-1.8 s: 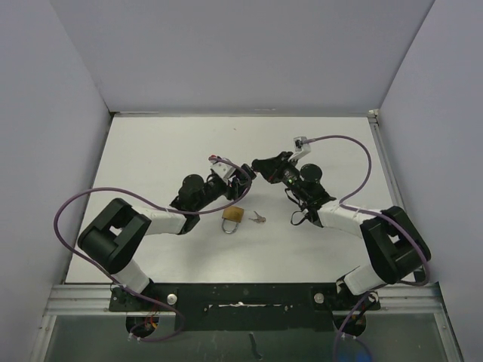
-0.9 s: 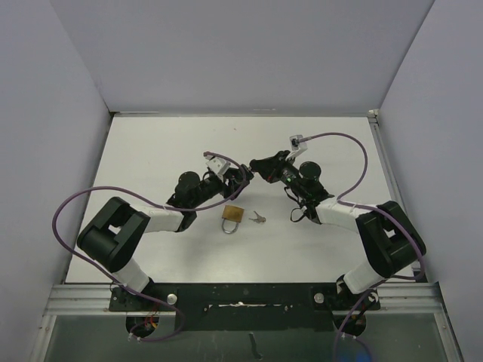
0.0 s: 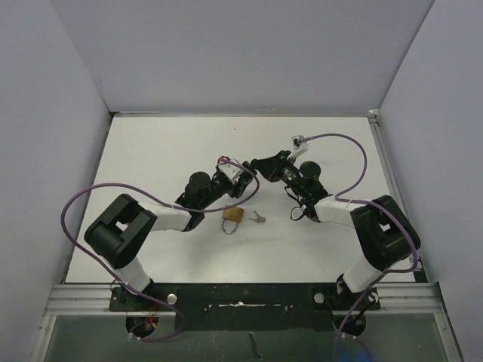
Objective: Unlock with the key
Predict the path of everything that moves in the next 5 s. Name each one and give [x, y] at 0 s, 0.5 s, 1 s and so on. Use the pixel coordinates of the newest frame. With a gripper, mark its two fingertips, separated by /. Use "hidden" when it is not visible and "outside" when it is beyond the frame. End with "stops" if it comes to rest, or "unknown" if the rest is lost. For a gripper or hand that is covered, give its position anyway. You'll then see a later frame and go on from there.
black padlock: [244, 173] [244, 173] [244, 179] [244, 179] [244, 182] hidden hidden hidden hidden [234, 149] [232, 157]
black-headed keys: [253, 163] [253, 163] [251, 167] [251, 168] [250, 169] [250, 167] [251, 166] [251, 166] [248, 161] [235, 135] [231, 144]
robot's left gripper: [242, 166]/[251, 176] [242, 167]/[252, 176] [240, 172]/[250, 181] [239, 173]/[249, 181] [238, 175]/[249, 182] [239, 170]/[251, 178] [238, 170]/[250, 177] [238, 170]/[250, 177] [233, 166]/[245, 173] [223, 144]/[238, 147] [221, 163]/[235, 162]
robot's right gripper: [253, 164]/[254, 164] [252, 164]/[254, 164] [250, 168]/[252, 168] [249, 169]/[250, 169] [249, 170]/[250, 170] [250, 166]/[252, 167] [250, 166]/[251, 167] [250, 166]/[251, 167] [250, 174]/[257, 178] [272, 176]/[287, 181] [262, 190]/[281, 185]

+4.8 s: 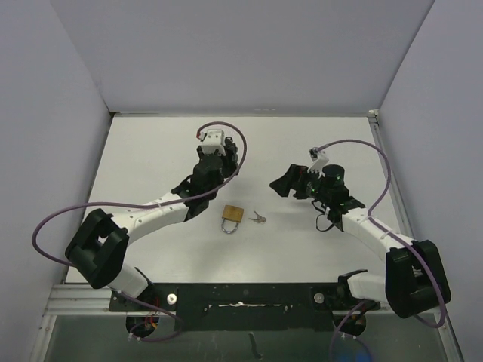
black padlock: [231, 154] [233, 162] [235, 171] [237, 174] [238, 173] hidden hidden hidden hidden hidden hidden
black-headed keys: [229, 142] [233, 149] [236, 156] [239, 159] [242, 159] hidden hidden hidden hidden hidden hidden
robot's left gripper: [221, 155]/[235, 155] [223, 169]/[236, 166] [226, 170]/[239, 167] [230, 173]/[243, 170] [231, 169]/[244, 166] [235, 170]/[247, 166] [229, 169]/[241, 165] [202, 173]/[215, 170] [192, 170]/[204, 168] [198, 175]/[210, 172] [197, 175]/[219, 169]
robot's right gripper: [270, 184]/[289, 184] [256, 190]/[274, 185] [243, 186]/[259, 185] [237, 188]/[253, 188] [239, 184]/[255, 184] [239, 184]/[255, 185] [249, 180]/[264, 181] [264, 170]/[281, 170] [265, 176]/[282, 176] stops

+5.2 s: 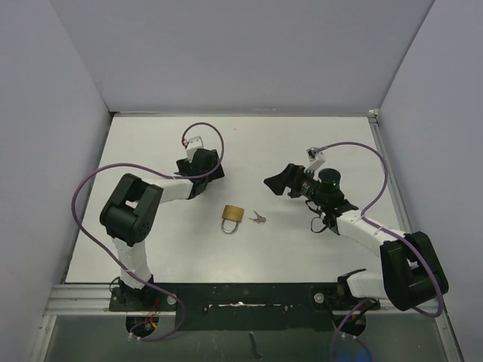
robot's left gripper: [194, 176]/[217, 169] [202, 158]/[226, 156] [213, 202]/[239, 203] [211, 211]/[237, 212] [208, 208]/[235, 208] [188, 207]/[214, 202] stops
robot's right gripper: [265, 180]/[282, 180] [265, 184]/[283, 182] [267, 191]/[288, 190] [268, 193]/[288, 192] [257, 211]/[275, 205] [257, 219]/[272, 214] [256, 220]/[266, 216] [257, 221]/[263, 218] [257, 223]/[261, 220] stops

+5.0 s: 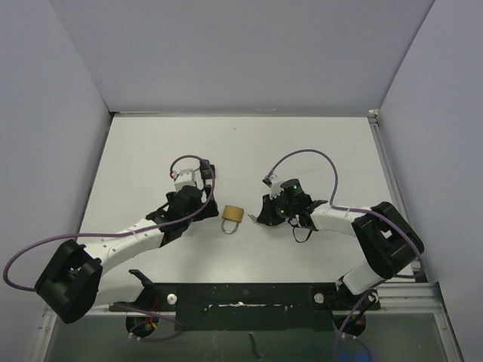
small silver keys: [255, 219] [260, 204] [265, 201] [262, 204] [260, 207] [259, 207] [257, 206] [255, 204] stops
robot's left gripper: [191, 209]/[216, 205] [198, 205]/[222, 203] [205, 203]/[228, 204] [230, 200]/[245, 206] [233, 201]/[247, 208] [230, 203]/[245, 210] [240, 199]/[252, 207] [246, 198]/[255, 205] [245, 196]/[250, 200] [248, 197]/[252, 200] [249, 198]/[251, 199]
robot's right gripper: [258, 220]/[259, 219] [262, 203]/[263, 203] [266, 200]/[268, 199] [262, 204]/[263, 204] [261, 206]/[262, 205] [262, 206]/[263, 205] [259, 208]/[260, 208] [257, 203]/[258, 203] [255, 203]/[255, 202] stops

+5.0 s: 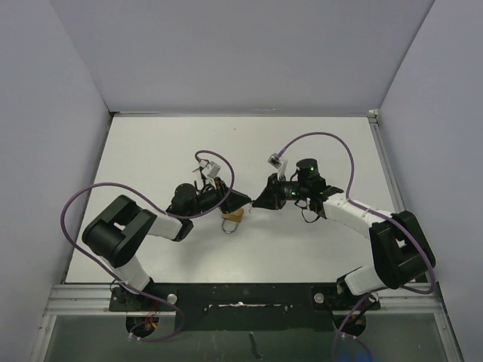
small silver keys: [251, 205] [251, 205] [249, 201] [251, 189] [261, 174] [266, 171] [273, 166] [277, 165] [281, 165] stops
robot's left gripper: [249, 198]/[251, 199] [249, 198]/[250, 198] [246, 196]/[246, 197] [246, 179]/[246, 179] [254, 167]/[255, 167] [260, 164]/[261, 164] [266, 161]/[267, 161] [271, 159]/[272, 159] [275, 158]/[275, 158] [277, 159]/[278, 159] [275, 161]/[278, 156]
robot's right gripper: [253, 204]/[254, 203] [252, 204]/[253, 203] [256, 196]/[262, 193] [260, 182]/[264, 179] [269, 173]/[271, 171] [274, 167]/[276, 166] [279, 162]/[280, 162] [282, 158]/[283, 158] stops

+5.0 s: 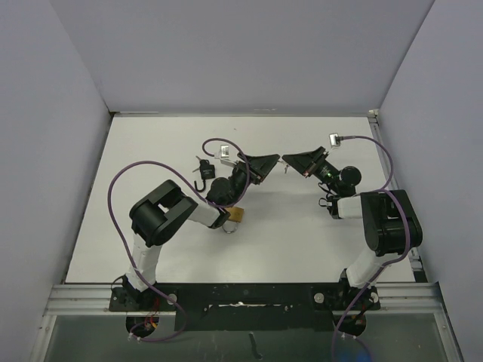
brass padlock: [232, 219] [232, 219] [232, 219] [232, 219] [232, 219] [232, 219] [232, 219] [232, 219] [232, 219] [248, 212] [251, 213]
small silver keys: [285, 165] [287, 171] [281, 181] [281, 188] [279, 191] [279, 192] [279, 192] [279, 192] [281, 195] stops
robot's left gripper: [275, 161]/[278, 156] [245, 178]/[252, 173] [234, 192]/[249, 190] [221, 206]/[246, 209] [215, 214]/[240, 218] [216, 216]/[241, 221] [220, 213]/[244, 219] [225, 214]/[241, 218] [225, 214]/[240, 221] [244, 204]/[255, 217] [248, 202]/[256, 218]
robot's right gripper: [284, 156]/[284, 156] [289, 157]/[290, 157] [281, 175]/[282, 176] [277, 181]/[278, 181] [276, 184]/[277, 184] [276, 184]/[277, 184] [276, 184]/[277, 184] [276, 184]/[277, 184] [277, 188]/[278, 188] [276, 190]/[277, 189] [274, 190]/[275, 190]

